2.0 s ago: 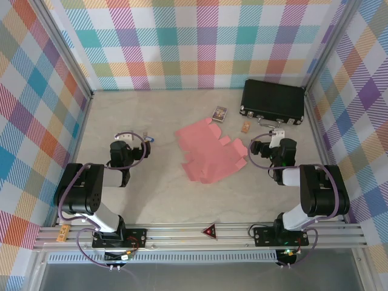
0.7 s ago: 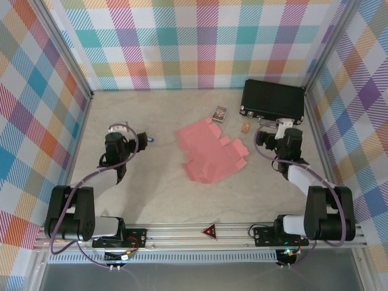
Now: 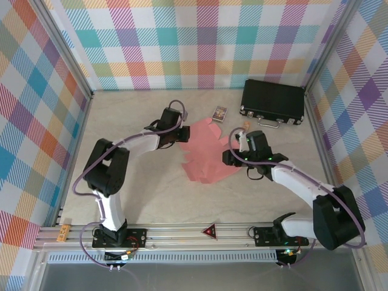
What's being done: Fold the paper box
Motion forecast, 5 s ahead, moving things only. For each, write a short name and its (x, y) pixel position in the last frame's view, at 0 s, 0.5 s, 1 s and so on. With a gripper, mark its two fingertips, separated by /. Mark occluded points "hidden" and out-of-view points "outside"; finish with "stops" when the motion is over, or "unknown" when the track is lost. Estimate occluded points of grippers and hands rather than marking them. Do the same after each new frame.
pink paper box: (210, 152) (210, 152) (204, 154) (198, 156) (194, 160) (194, 160) (195, 162) (197, 165) stops
robot's left gripper: (187, 133)/(187, 133) (196, 134)/(196, 134) (186, 143)/(186, 143) (186, 166)/(186, 166) (186, 164)/(192, 164) (179, 159)/(179, 159) (180, 170)/(180, 170) (186, 175)/(189, 174) (177, 148)/(186, 146) (168, 135)/(179, 134) (172, 135)/(181, 134)
robot's right gripper: (224, 156)/(232, 156) (221, 169)/(222, 169) (221, 167)/(222, 168) (217, 151)/(219, 151) (211, 147)/(214, 147) (216, 157)/(217, 157) (210, 154)/(211, 154) (204, 151)/(206, 150) (204, 145)/(207, 145) (205, 155)/(208, 155) (205, 158)/(208, 158)

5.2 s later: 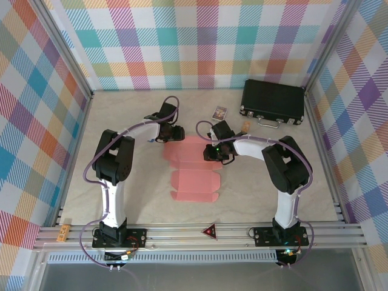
robot's left gripper: (172, 137)/(181, 136) (176, 138)/(183, 138) (176, 137)/(183, 138) (181, 135)/(186, 136) (173, 134)/(181, 135) (186, 154)/(186, 154) (187, 159)/(187, 159) (187, 159)/(187, 159) (187, 159)/(187, 159) (186, 158)/(190, 157) (170, 153)/(180, 152)
robot's right gripper: (205, 158)/(208, 158) (204, 158)/(207, 158) (202, 157)/(205, 157) (202, 157)/(204, 157) (204, 152)/(208, 152) (215, 134)/(220, 134) (215, 137)/(222, 137) (209, 137)/(214, 137) (204, 138)/(209, 139) (205, 138)/(210, 138) (202, 155)/(206, 155)

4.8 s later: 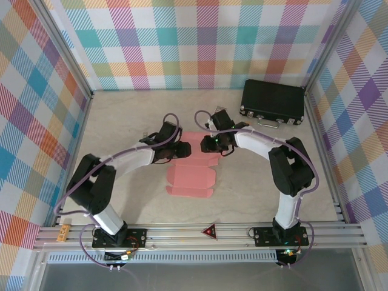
robot's left gripper: (180, 151)/(188, 151) (165, 159)/(175, 157) (161, 162)/(172, 160) (170, 157)/(176, 157) (175, 157)/(179, 157) (172, 154)/(179, 154) (185, 156)/(186, 156) (187, 161)/(187, 161) stops
robot's right gripper: (203, 149)/(208, 149) (201, 161)/(204, 161) (199, 161)/(203, 161) (199, 161)/(202, 161) (198, 161)/(201, 161) (202, 160)/(206, 160) (217, 161)/(222, 161) (213, 161)/(220, 162) (209, 161)/(214, 162) (202, 160)/(205, 161) (201, 160)/(205, 161)

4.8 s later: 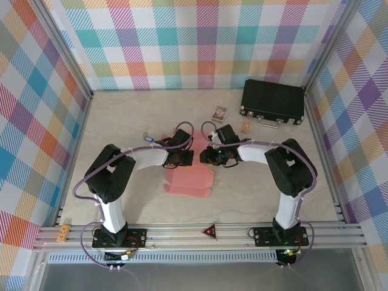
robot's left gripper: (187, 161)/(188, 161) (184, 160)/(190, 160) (180, 164)/(181, 164) (176, 177)/(176, 177) (174, 169)/(174, 169) stops
robot's right gripper: (200, 160)/(204, 161) (203, 150)/(207, 151) (197, 144)/(200, 144) (200, 151)/(202, 151) (209, 161)/(213, 161) (213, 140)/(222, 139) (218, 143)/(229, 140) (215, 145)/(225, 143) (214, 146)/(222, 145) (213, 145)/(219, 144) (215, 145)/(218, 145)

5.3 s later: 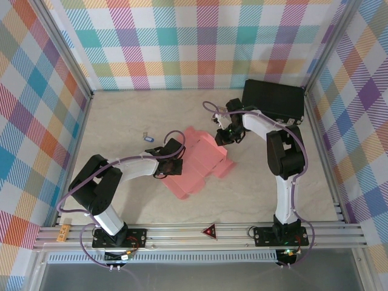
pink paper box: (195, 160) (201, 156) (201, 156) (197, 153) (197, 151) stops
robot's left gripper: (174, 169)/(174, 169) (182, 167)/(182, 167) (194, 162)/(194, 161) (182, 162)/(187, 160) (180, 172)/(180, 172) (184, 169)/(184, 169) (182, 170)/(184, 170) (151, 146)/(160, 143) (145, 137)/(152, 135) (154, 135)/(160, 134) (163, 138)/(168, 137)
robot's right gripper: (217, 145)/(218, 145) (216, 137)/(216, 137) (210, 133)/(211, 133) (208, 131)/(209, 130) (204, 128)/(205, 128) (202, 133)/(202, 133) (200, 132)/(200, 132) stops

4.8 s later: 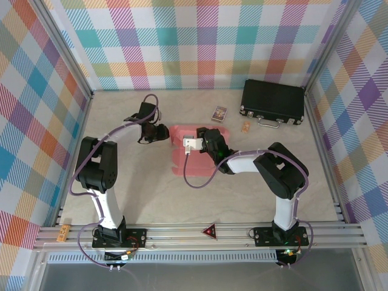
robot's left gripper: (161, 136)/(166, 135) (166, 140)/(170, 138) (166, 138)/(170, 137) (169, 137)/(173, 136) (173, 137)/(175, 137) (173, 140)/(176, 139) (175, 140)/(178, 140) (175, 142)/(178, 141) stops

